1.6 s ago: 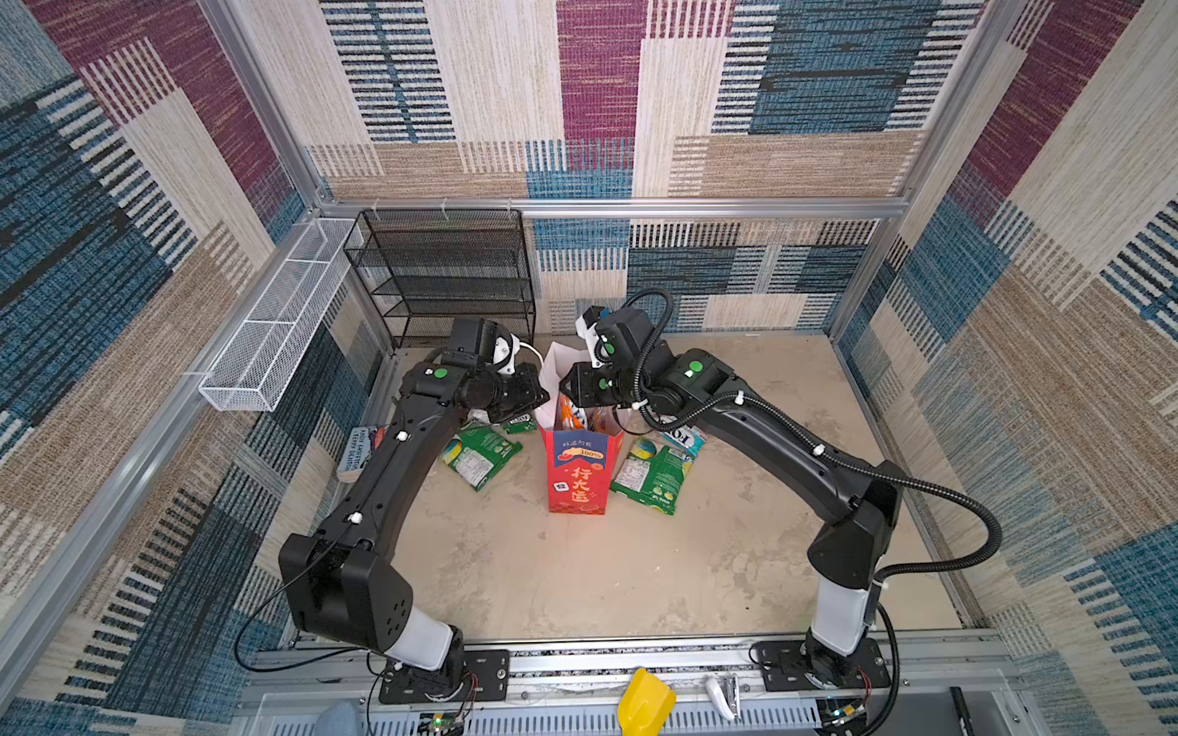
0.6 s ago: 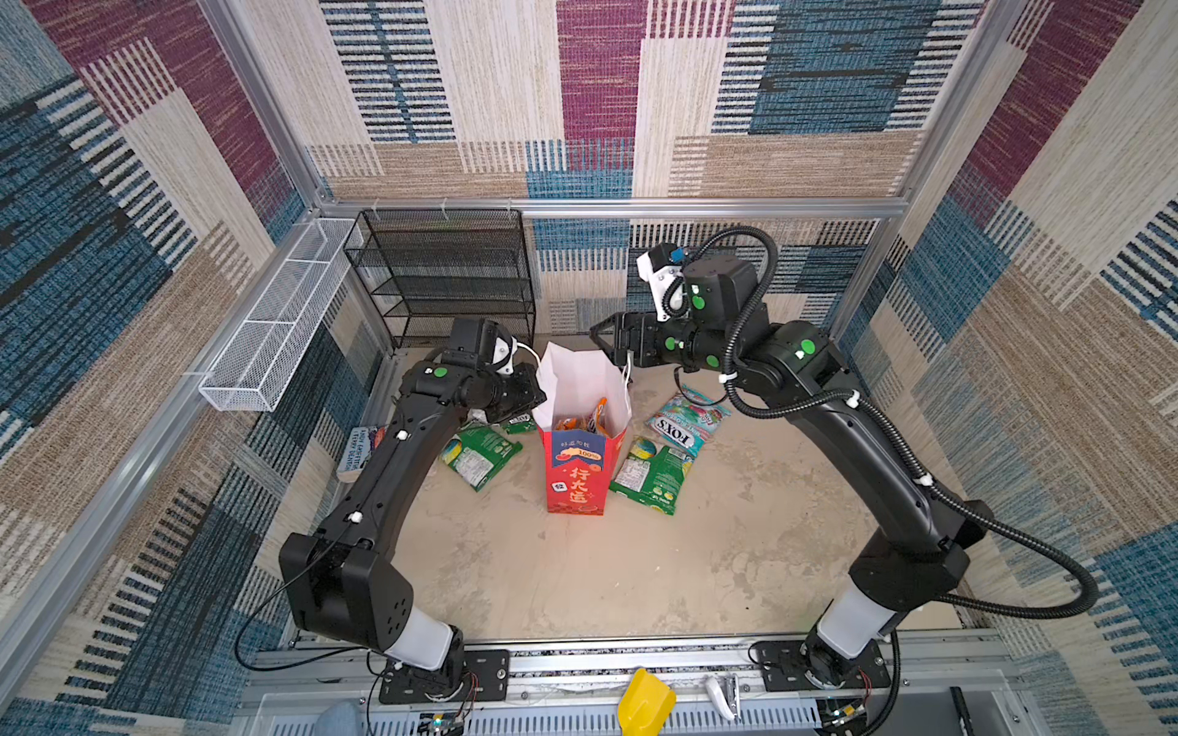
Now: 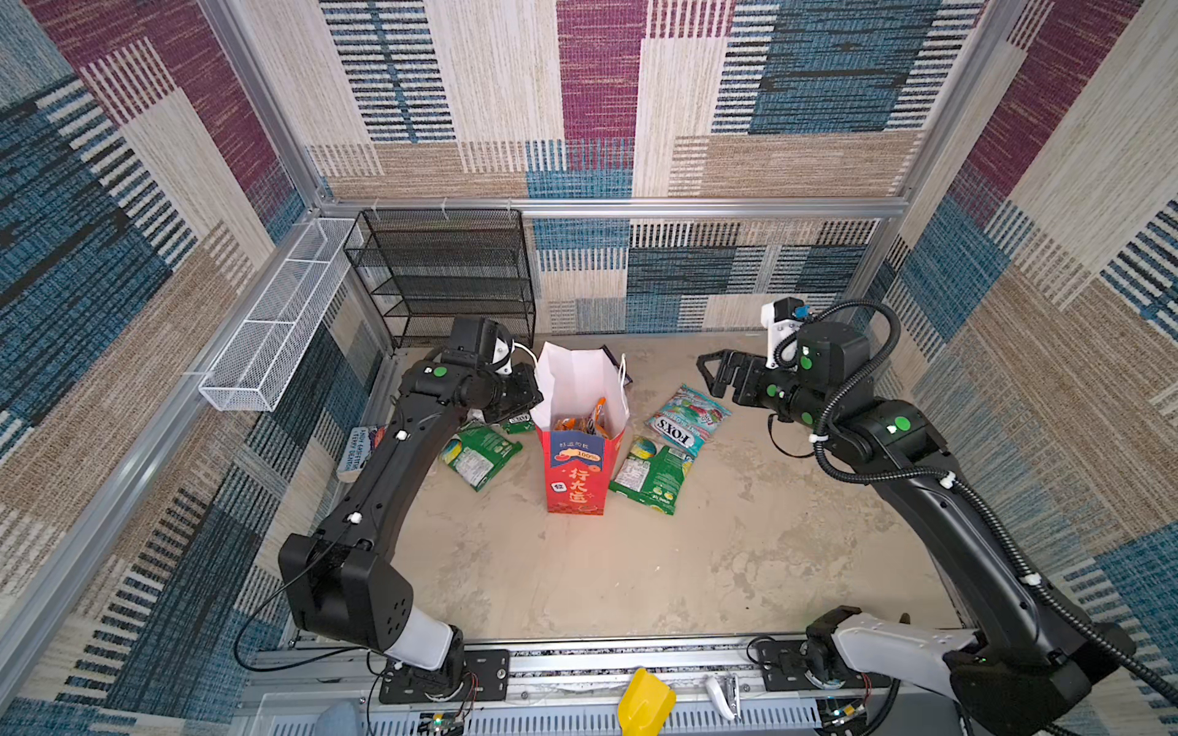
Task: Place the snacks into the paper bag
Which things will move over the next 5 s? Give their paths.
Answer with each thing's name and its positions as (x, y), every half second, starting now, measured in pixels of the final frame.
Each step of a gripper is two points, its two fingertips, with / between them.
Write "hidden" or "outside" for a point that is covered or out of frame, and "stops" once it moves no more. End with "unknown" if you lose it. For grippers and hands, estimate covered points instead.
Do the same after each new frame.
teal candy packet: (685, 421) (685, 421) (685, 421) (685, 421) (680, 421) (676, 421) (688, 418) (723, 392) (686, 346) (606, 344) (564, 376)
robot's right gripper: (699, 361)/(744, 369) (734, 396)/(763, 416) (729, 403)/(751, 424) (719, 395)/(736, 413) (705, 398)/(718, 412) (706, 415)/(712, 422) (713, 415)/(713, 416) (734, 370)/(734, 370) (713, 310)/(713, 311) (609, 307)/(609, 307) (564, 347)/(565, 347)

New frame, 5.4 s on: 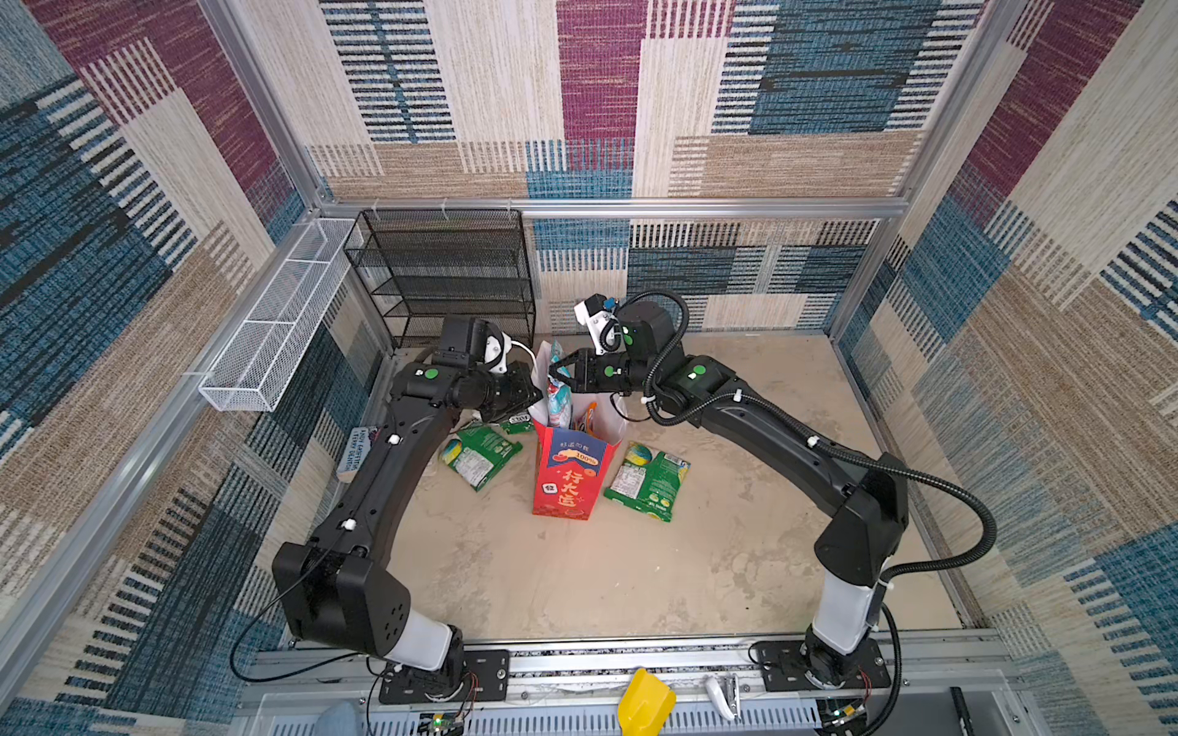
teal candy packet: (558, 388) (557, 399) (558, 408) (558, 405) (558, 405) (562, 407) (567, 411) stops
robot's right gripper: (550, 369)/(551, 369) (545, 385)/(552, 385) (538, 366)/(562, 364) (536, 337)/(573, 333) (593, 344)/(638, 340) (614, 370)/(623, 369) (618, 364)/(619, 364) (618, 369)/(619, 369) (611, 362)/(643, 355) (695, 370)/(736, 373) (682, 459)/(714, 468)

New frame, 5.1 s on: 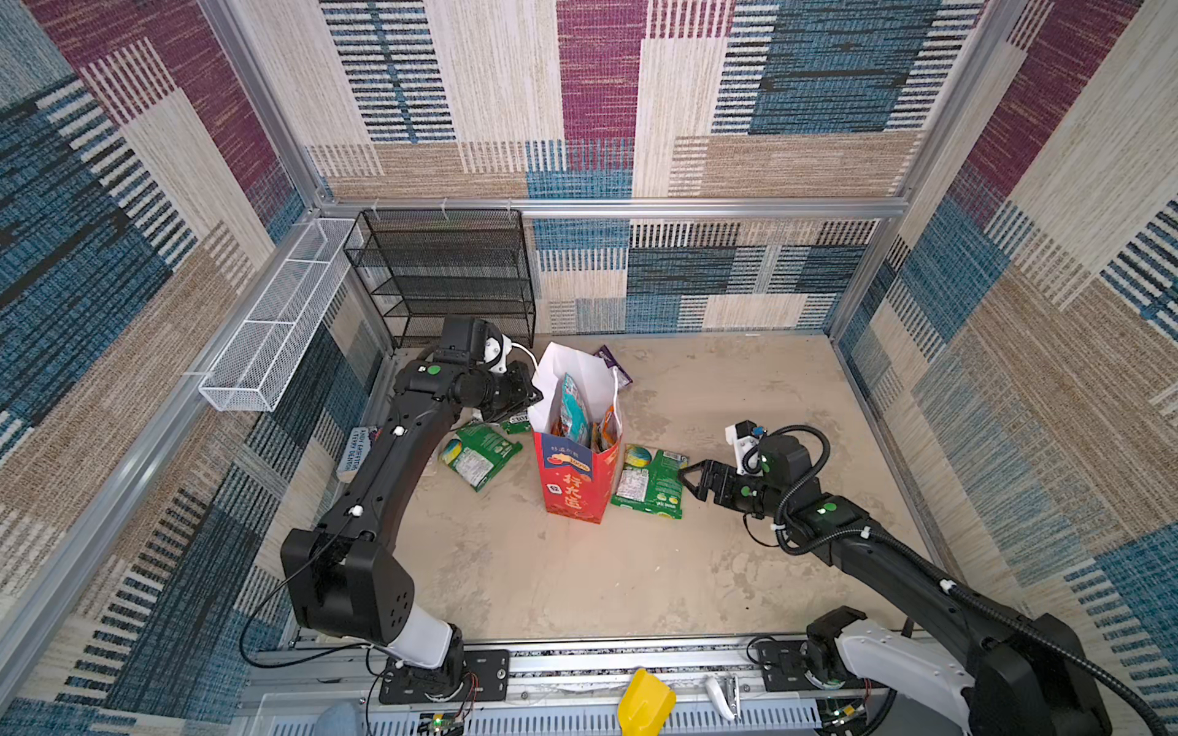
green candy packet: (650, 480) (650, 479) (649, 478) (648, 477) (657, 472) (668, 454) (676, 426) (653, 361) (576, 341) (552, 380) (559, 385)
robot's right gripper: (678, 475)/(708, 485) (668, 506)/(693, 519) (659, 508)/(679, 519) (660, 508)/(670, 514) (668, 504)/(670, 504) (680, 464)/(681, 465) (690, 425)/(691, 425) (679, 343)/(680, 343) (568, 321)/(569, 321) (566, 377)/(566, 377) (586, 385)/(586, 385)

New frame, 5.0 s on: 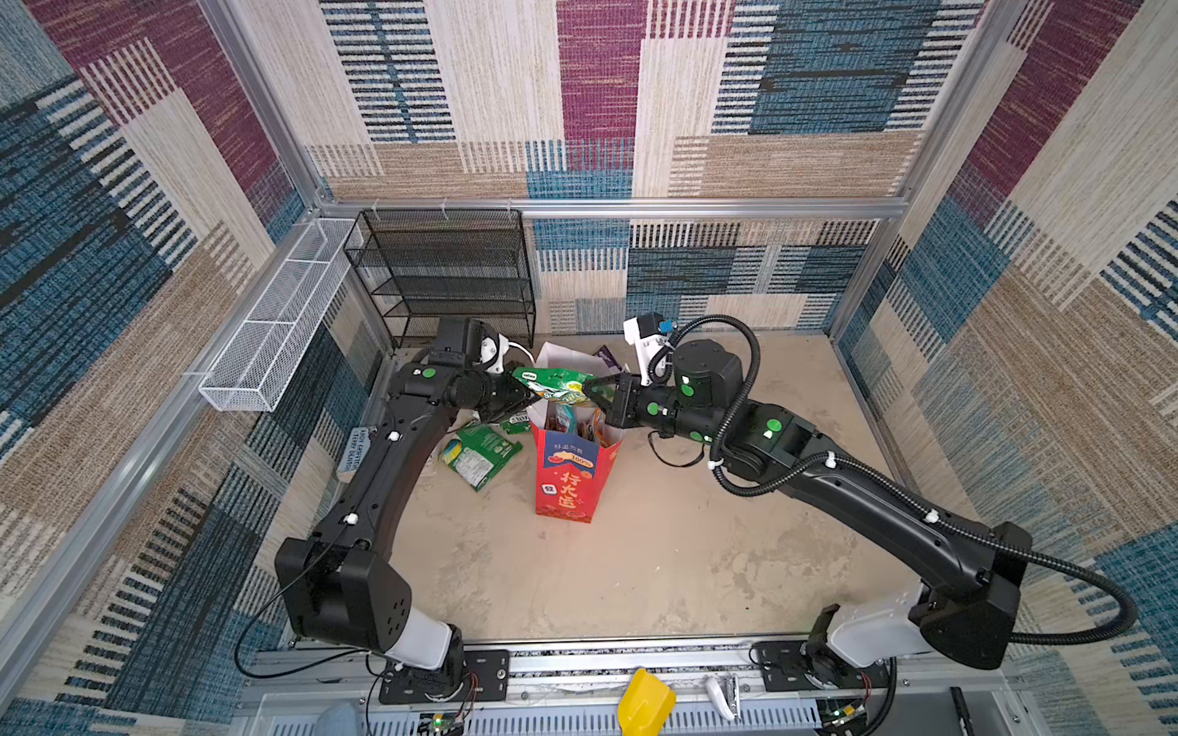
red paper bag: (576, 434) (576, 434) (576, 434) (576, 434) (576, 434) (573, 434) (569, 434) (576, 429) (594, 422) (640, 428) (674, 449)
green candy packet: (558, 385) (569, 396) (563, 403) (561, 405) (567, 410) (567, 417) (561, 418) (563, 412) (572, 405) (623, 409) (663, 425)
robot's left gripper: (539, 396)/(541, 395) (539, 396)/(541, 395) (538, 396)/(540, 394) (537, 396)/(539, 394) (537, 396)/(539, 394) (534, 397)/(544, 390) (494, 390)/(528, 373) (485, 367)/(503, 358) (540, 336)/(541, 335) (592, 334)/(593, 333) (595, 379)/(607, 375)
robot's right gripper: (584, 386)/(585, 386) (593, 391)/(594, 391) (571, 399)/(572, 399) (566, 413)/(580, 413) (574, 373)/(601, 371) (613, 382)/(652, 380) (621, 383)/(622, 383) (623, 382)/(623, 381) (644, 335)/(646, 334) (688, 346)/(689, 346) (710, 388)/(711, 388)

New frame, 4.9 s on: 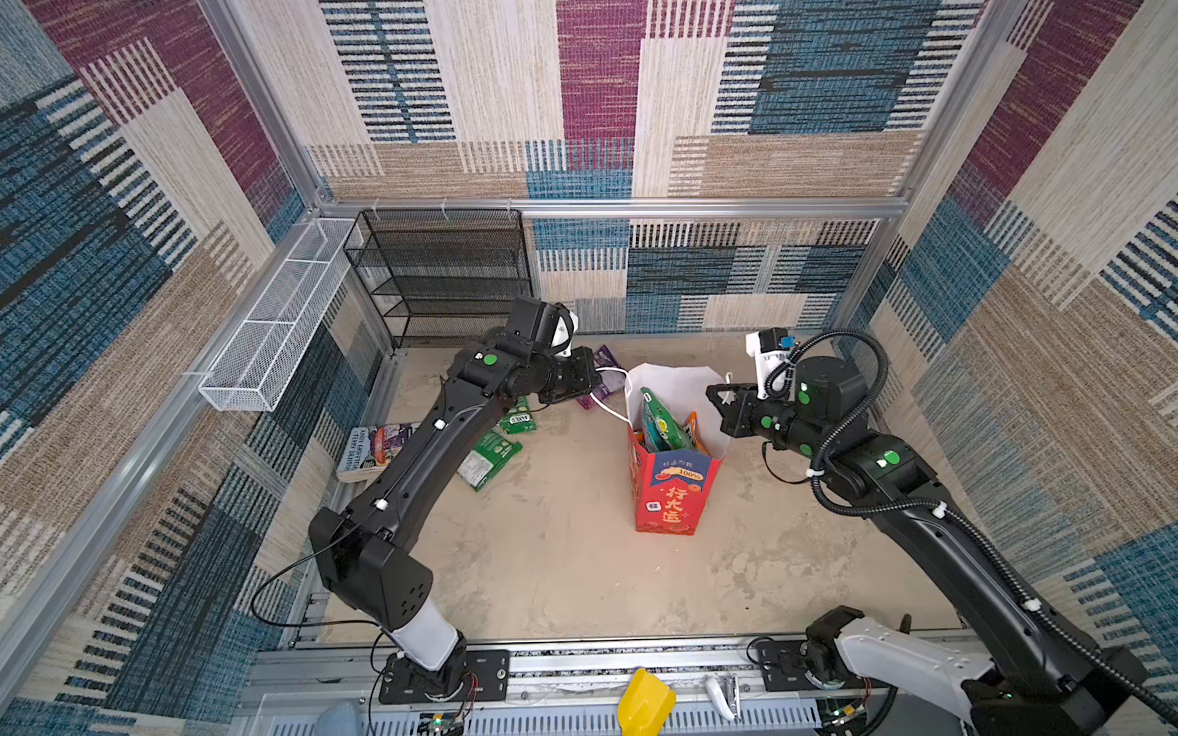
purple snack packet: (591, 377) (591, 377) (591, 377) (591, 377) (593, 377) (591, 374) (583, 375) (567, 391) (541, 378) (630, 374) (684, 385)
robot's left gripper: (600, 380)/(603, 379) (550, 376)/(594, 366) (524, 429)/(553, 404) (566, 408)/(584, 387) (579, 403)/(593, 385) (585, 400)/(590, 393) (579, 390)/(579, 389) (559, 382)/(560, 381) (517, 364)/(518, 363) (618, 354)/(619, 354) (693, 366)/(694, 366)

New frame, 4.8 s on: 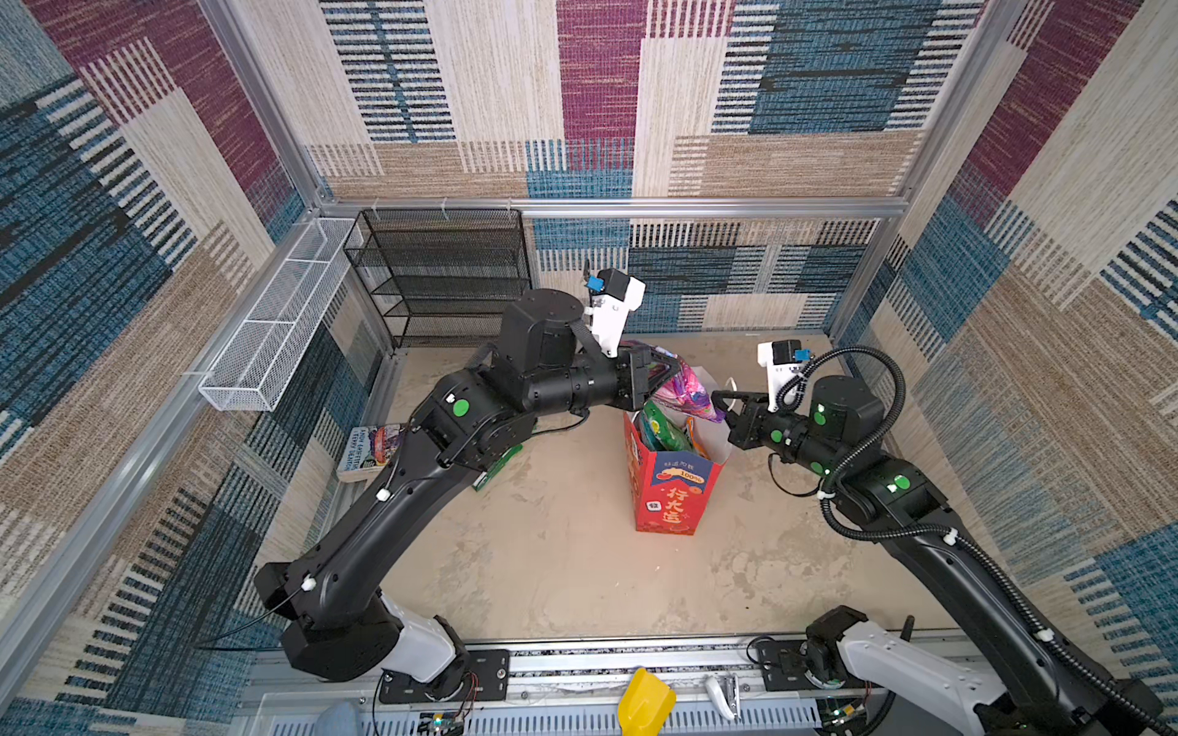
purple snack packet: (679, 386) (694, 383) (697, 385) hidden hidden (687, 418) (680, 425) (675, 431) (674, 432) (670, 429) (667, 426)
robot's left gripper: (677, 365)/(678, 365) (699, 352)/(700, 352) (688, 365)/(690, 365) (678, 378)/(680, 378) (680, 388)/(681, 388) (677, 408)/(689, 404) (681, 388)/(706, 385) (684, 413)/(697, 413) (675, 425)/(690, 427) (667, 380)/(701, 383) (561, 405)/(612, 415)

